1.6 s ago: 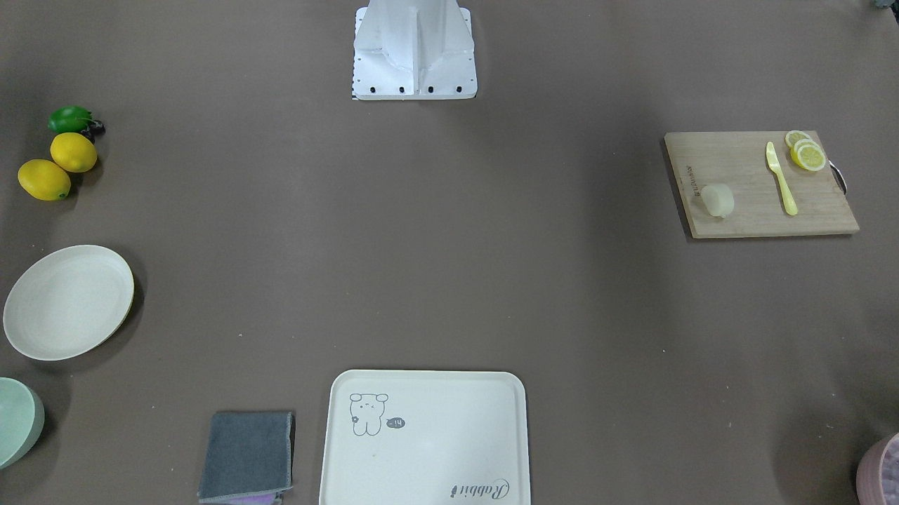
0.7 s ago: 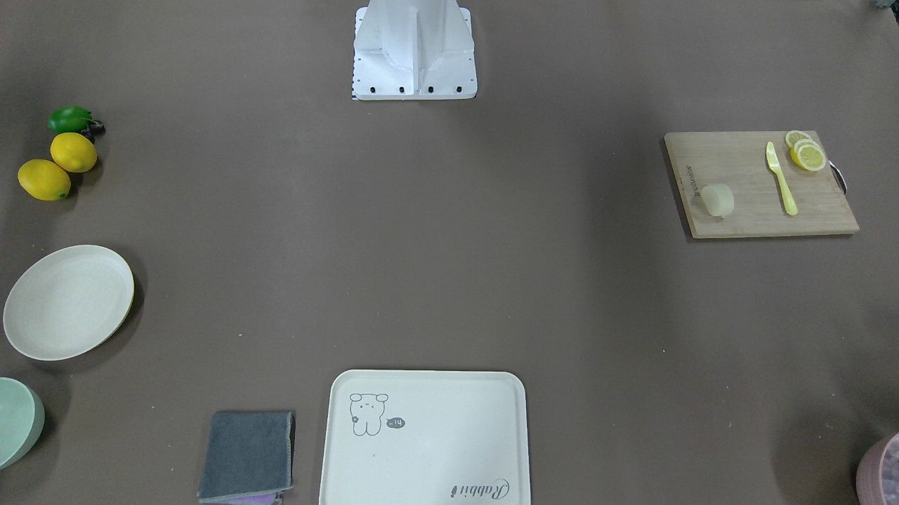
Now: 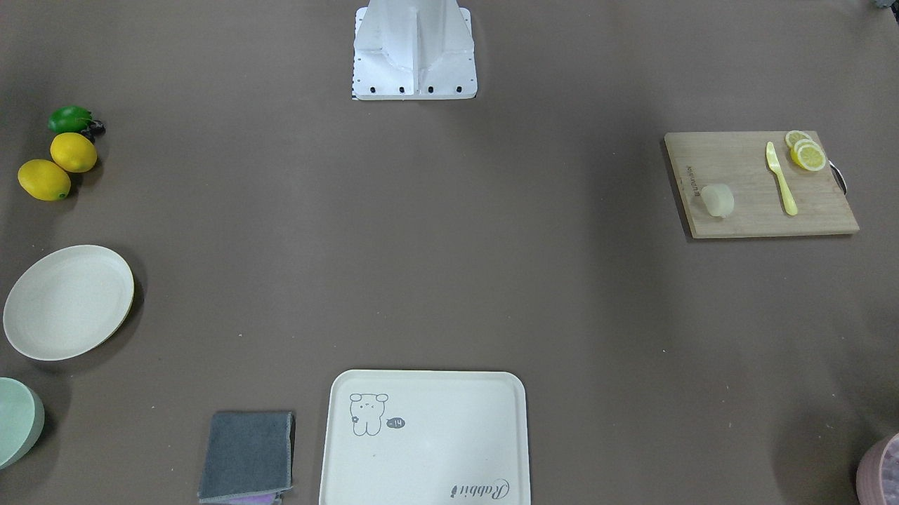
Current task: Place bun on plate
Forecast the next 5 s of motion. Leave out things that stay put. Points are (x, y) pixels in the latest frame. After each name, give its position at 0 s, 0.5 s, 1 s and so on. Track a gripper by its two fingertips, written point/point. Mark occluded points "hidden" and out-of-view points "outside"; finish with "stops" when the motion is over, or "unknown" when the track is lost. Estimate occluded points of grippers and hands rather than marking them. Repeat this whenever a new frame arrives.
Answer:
round white plate: (69, 302) (69, 302) (69, 302) (69, 302) (69, 302) (69, 302) (69, 302) (69, 302) (72, 290) (78, 285) (119, 274)
robot's left gripper: outside outside outside outside outside outside/(892, 221) stops
robot's right gripper: outside outside outside outside outside (11, 277)/outside (41, 283)/outside (54, 279)/(6, 281) (36, 286)/(21, 286) (33, 287)/(29, 287) (36, 272)/(34, 272)

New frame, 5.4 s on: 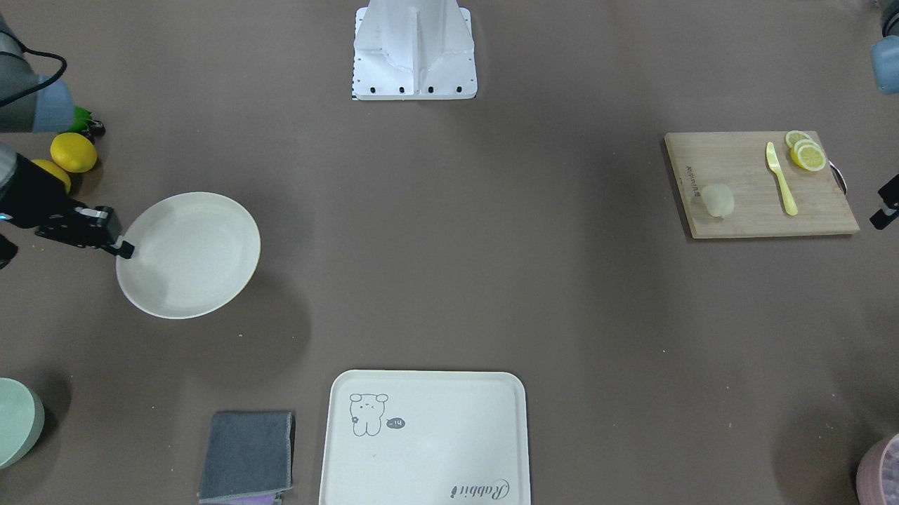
round white plate: (188, 255) (267, 248) (345, 240) (404, 235) (412, 236) stops
robot's left gripper: outside/(874, 225) (855, 230)/(803, 229) (813, 228)/(763, 229) (797, 224)/(748, 224) (768, 217)/(722, 219) (765, 203)/(721, 204) (754, 200)/(710, 201) (742, 198)/(701, 199) (724, 202)/(705, 202) (719, 204)/(714, 204) (725, 209)/(720, 209)
robot's right gripper: (136, 253)/(134, 254) (245, 245)/(243, 245) (322, 236)/(320, 236) (357, 229)/(355, 229) (364, 232)/(361, 232) (366, 230)/(363, 230) (376, 229)/(360, 229) (389, 224)/(344, 224) (376, 230)/(330, 229) (350, 229)/(301, 224) (287, 235)/(233, 226)

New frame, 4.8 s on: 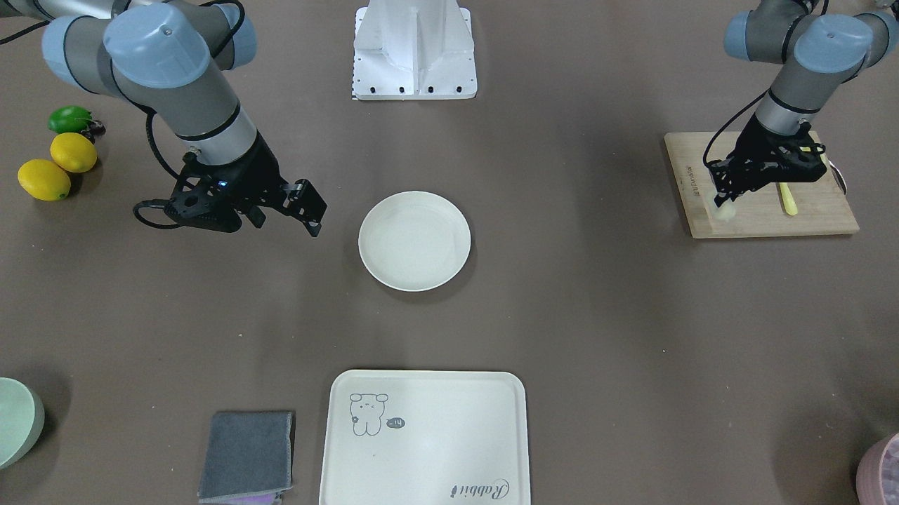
pale steamed bun: (722, 205) (709, 220) (628, 218) (541, 213) (502, 216) (463, 219) (424, 222) stops
robot's left gripper: (722, 205)/(718, 206) (715, 220)/(707, 220) (662, 232)/(650, 233) (551, 212)/(538, 214) (476, 214)/(464, 216) (436, 228)/(422, 229) (432, 223)/(415, 224) (435, 219)/(406, 222) (467, 225)/(416, 226) (616, 248)/(556, 243) (811, 258)/(740, 254)
robot's right gripper: (320, 233)/(268, 225) (248, 239)/(193, 230) (146, 246)/(87, 237) outside outside outside outside outside outside outside outside

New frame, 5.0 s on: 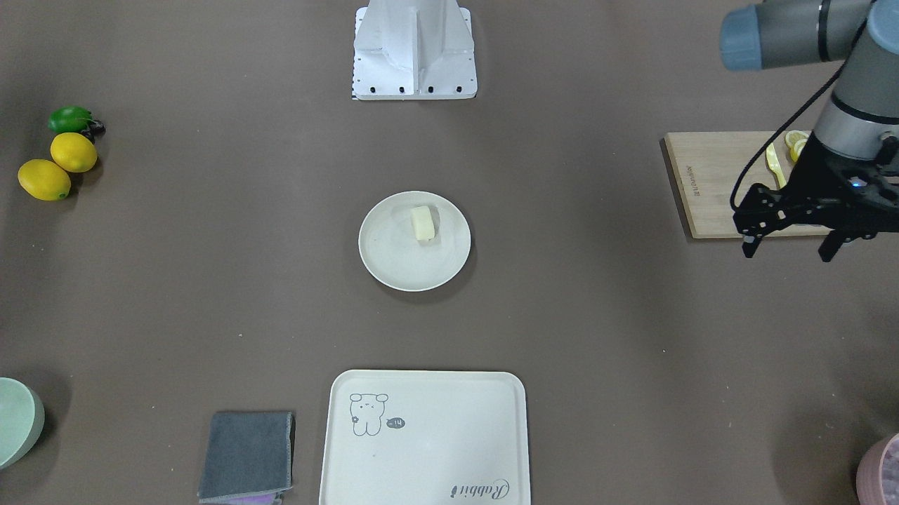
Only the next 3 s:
robot's left gripper: (819, 257)/(748, 253) outside/(866, 228) outside outside stops

